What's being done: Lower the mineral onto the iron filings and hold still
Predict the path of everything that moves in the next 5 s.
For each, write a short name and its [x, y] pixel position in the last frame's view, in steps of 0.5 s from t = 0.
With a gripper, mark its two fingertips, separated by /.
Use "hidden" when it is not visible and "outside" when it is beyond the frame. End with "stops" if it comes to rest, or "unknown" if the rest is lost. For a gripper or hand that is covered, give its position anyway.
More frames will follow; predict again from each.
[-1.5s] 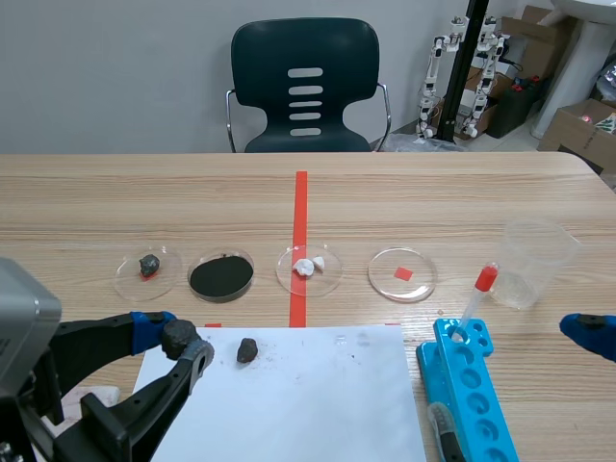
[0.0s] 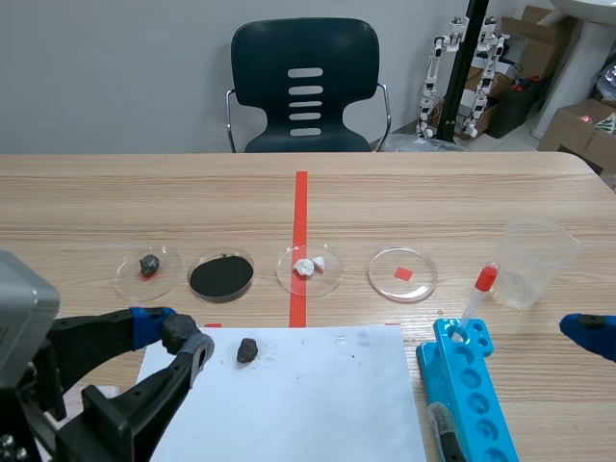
dark mineral chunk: [179, 333] hidden hidden hidden hidden hidden hidden hidden hidden [194, 205] [223, 295]
robot's left gripper: [179, 326]/[199, 340] [175, 288]/[193, 290] [186, 286]/[201, 286] [213, 256]/[228, 257] [210, 265]/[224, 265] [219, 271]/[232, 272] [219, 271]/[232, 271] [219, 268]/[232, 269] [201, 214]/[216, 215] [193, 171]/[214, 179] [227, 312]/[247, 333]

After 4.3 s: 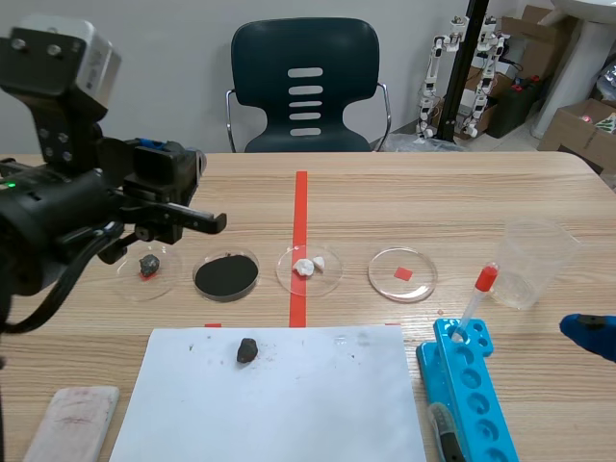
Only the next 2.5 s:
dark mineral chunk: [175, 158] [221, 276] [225, 322] [222, 342] [220, 349] [220, 347]
robot's left gripper: [175, 157]/[195, 160] [224, 267]/[245, 283] [227, 320]/[247, 341] [223, 339]/[243, 360] stops

